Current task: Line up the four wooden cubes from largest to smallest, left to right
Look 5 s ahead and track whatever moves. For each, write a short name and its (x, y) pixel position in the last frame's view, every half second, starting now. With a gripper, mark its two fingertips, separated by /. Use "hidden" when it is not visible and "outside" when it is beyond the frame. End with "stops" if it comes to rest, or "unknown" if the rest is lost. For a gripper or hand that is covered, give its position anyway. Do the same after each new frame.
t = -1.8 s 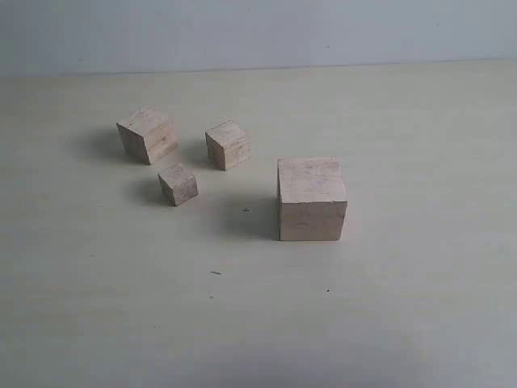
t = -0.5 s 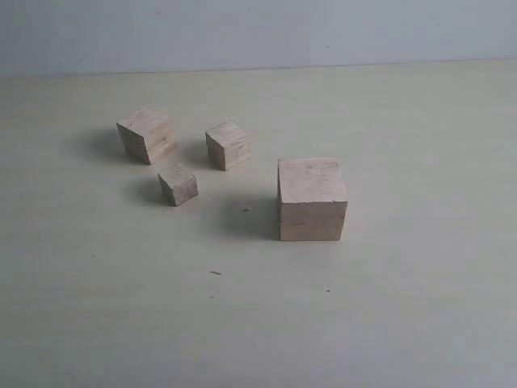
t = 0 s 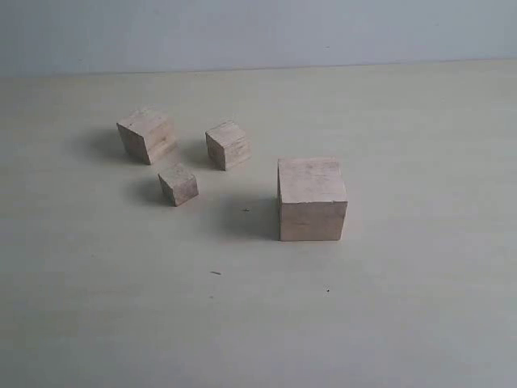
largest wooden cube: (312, 200) (312, 200) (312, 200) (312, 200) (312, 200) (312, 200) (312, 200) (312, 200) (307, 201) (268, 158) (183, 144)
robot's right gripper: outside outside (440, 17)/(440, 17) (362, 109)/(362, 109) (325, 160)/(334, 159) (253, 170)/(336, 162) (265, 159)/(345, 155) (269, 193)/(345, 187) (271, 197)/(332, 191) (235, 157)/(297, 143) (173, 164)/(224, 129)

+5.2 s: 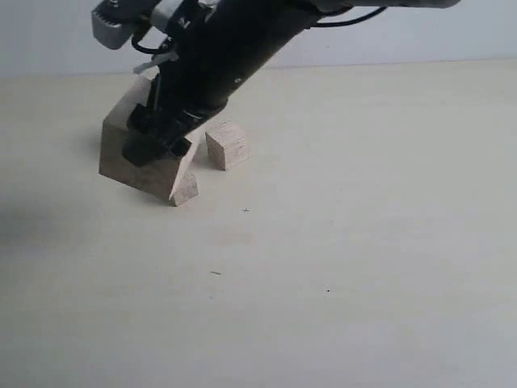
largest wooden cube: (149, 139) (95, 191) (173, 179) (168, 195) (168, 201) stops
second-largest wooden cube: hidden (147, 136) (147, 136) (147, 136) (147, 136) (147, 136) (147, 136) (147, 136) (147, 136) (147, 136) (156, 128)
smallest wooden cube: (178, 184) (178, 184) (208, 161) stops
robot's right gripper: (133, 160)/(169, 110) (83, 212)/(99, 154) (159, 199)/(179, 153) (158, 225)/(168, 177) (157, 224)/(169, 176) (150, 213)/(165, 153) (109, 141)/(149, 85) (109, 102)/(164, 68) (113, 116)/(164, 86) (122, 141)/(169, 110) (125, 133)/(155, 112)

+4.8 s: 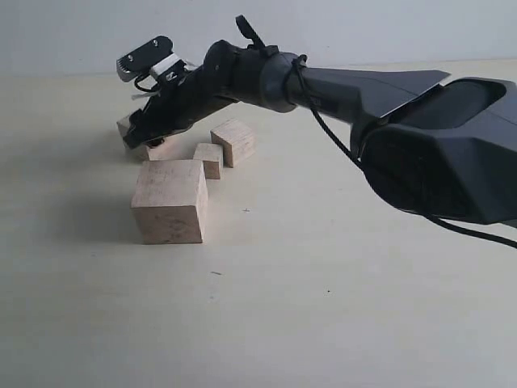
second-largest wooden cube: (147, 136) (169, 116) (192, 95) (230, 130) (249, 182) (237, 197) (234, 204) stops
robot's right gripper: (133, 136)/(163, 116) (96, 66)/(129, 41) (181, 41)/(202, 11) (240, 149)/(242, 117) (248, 188)/(250, 154) (241, 205)/(238, 170) (235, 216)/(234, 176) (256, 158)/(280, 126) (281, 181)/(313, 175) (271, 189)/(291, 188) (262, 196)/(284, 196)

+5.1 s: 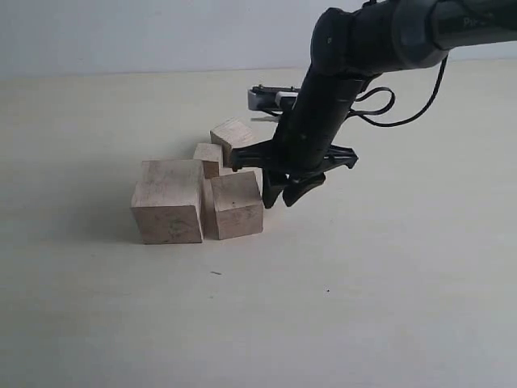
second-largest wooden cube: (237, 205) (221, 205) stops
second-smallest wooden cube: (233, 143) (233, 143) (233, 143) (233, 143) (233, 143) (243, 136) (264, 118) (282, 112) (288, 147) (281, 178) (274, 188)
robot's right gripper: (263, 202)/(285, 201) (248, 215)/(270, 214) (260, 188)/(283, 185) (239, 118)/(276, 98) (212, 110)/(251, 95) (213, 143)/(251, 123) (224, 138)/(251, 122) (281, 104)/(302, 82) (289, 158)/(286, 127) (280, 191)/(275, 160) (277, 206)/(271, 175)

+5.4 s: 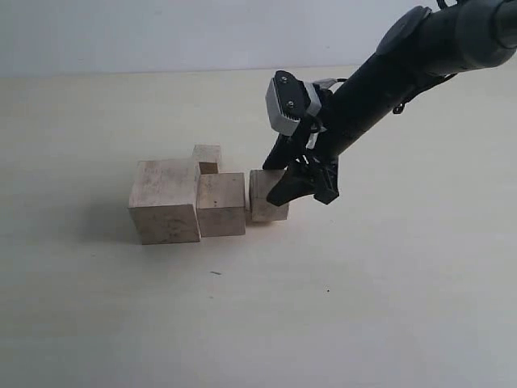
second-smallest wooden cube: (269, 196) (269, 194) (269, 193) (269, 201) (268, 204) (267, 205) stops
robot's right gripper: (271, 202)/(267, 172) (271, 201)/(268, 170) (271, 199)/(268, 169) (269, 209)/(268, 180) (267, 211)/(267, 180) (301, 183)/(309, 167) (288, 210)/(299, 199) (285, 210)/(295, 199) (294, 139)/(309, 128) (261, 83)/(280, 76) (192, 54)/(229, 55)

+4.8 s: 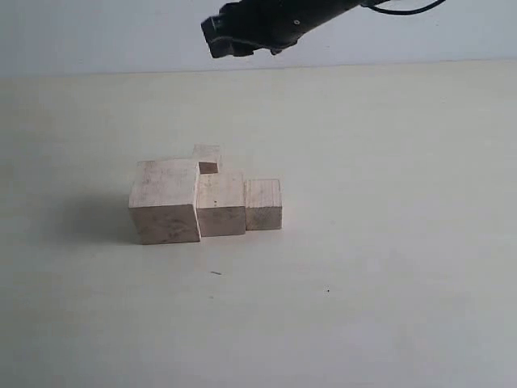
smallest wooden cube: (206, 162) (206, 162) (206, 162) (206, 162) (207, 162) (210, 154) (223, 124) (236, 84) (235, 70) (207, 51) (194, 51)
robot's right gripper: (213, 52)/(245, 46) (173, 97)/(214, 98) (187, 141)/(226, 147) (184, 135)/(222, 142) (191, 147)/(228, 153) (194, 146)/(225, 151) (194, 117)/(225, 119) (214, 64)/(247, 62) (222, 57)/(255, 54) (176, 40)/(214, 36) (168, 37)/(206, 34)

